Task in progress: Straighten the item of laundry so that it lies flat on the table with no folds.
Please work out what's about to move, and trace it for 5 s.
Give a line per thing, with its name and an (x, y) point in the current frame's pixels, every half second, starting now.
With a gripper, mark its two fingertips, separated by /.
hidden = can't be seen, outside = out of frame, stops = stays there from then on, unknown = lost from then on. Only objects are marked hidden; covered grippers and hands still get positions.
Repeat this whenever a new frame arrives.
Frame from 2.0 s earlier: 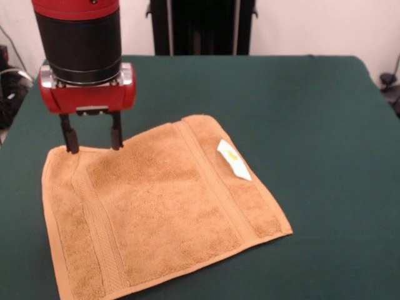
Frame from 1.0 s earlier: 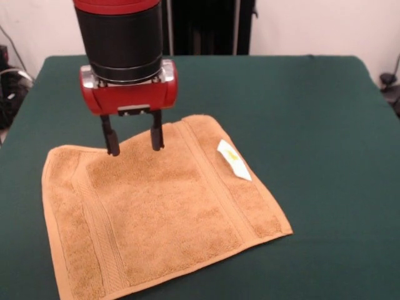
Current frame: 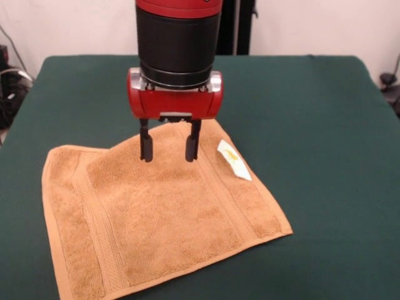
orange towel: (154, 204) (154, 204) (154, 204) (154, 204) (154, 204) (154, 204) (152, 208) (151, 211) (148, 212) stops
gripper: (187, 159)/(155, 158) (192, 162)/(159, 161) (195, 178)/(164, 176) (206, 180)/(176, 178) (221, 185)/(192, 182) (220, 194)/(194, 192) (219, 205)/(194, 202) (218, 209)/(192, 207) (201, 211)/(201, 211) (201, 211)/(201, 211) (199, 214)/(199, 214)

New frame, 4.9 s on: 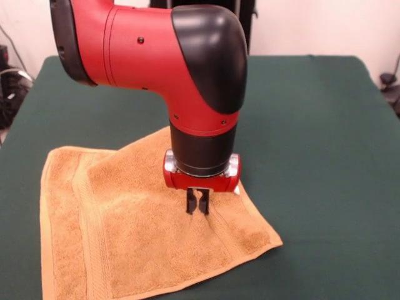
orange towel: (146, 214) (147, 214) (148, 214) (148, 218) (150, 227) (152, 235) (155, 239) (163, 242) (175, 247) (179, 249) (179, 249)
gripper: (199, 213)/(199, 213) (201, 215)/(201, 215) (202, 215)/(202, 215) (203, 218)/(203, 218) (207, 232)/(207, 232) (208, 244)/(208, 244) (210, 250)/(210, 250) (215, 254)/(215, 254) (234, 260)/(234, 260) (258, 268)/(228, 266) (259, 265)/(228, 263)

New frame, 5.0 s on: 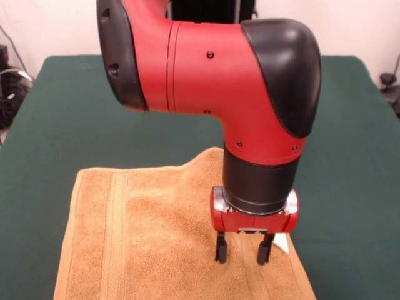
gripper: (259, 263)/(228, 261) (279, 229)/(248, 228) (283, 200)/(247, 197) (270, 195)/(233, 191) (249, 191)/(216, 187) (226, 182)/(196, 178) (219, 166)/(192, 163) (220, 162)/(193, 159) (220, 165)/(192, 161) (219, 175)/(193, 171) (216, 194)/(191, 190)

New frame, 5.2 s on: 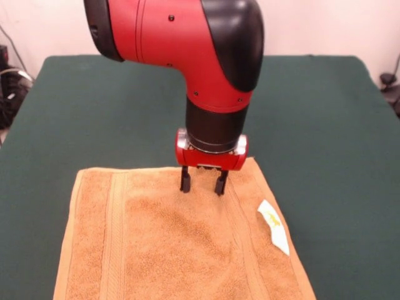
gripper: (216, 194)/(191, 191) (216, 193)/(191, 190) (216, 193)/(191, 190) (217, 193)/(192, 190) (225, 183)/(200, 179) (240, 162)/(217, 160) (251, 153)/(229, 150) (257, 145)/(234, 142) (262, 115)/(236, 112) (270, 89)/(240, 86) (267, 94)/(236, 90)

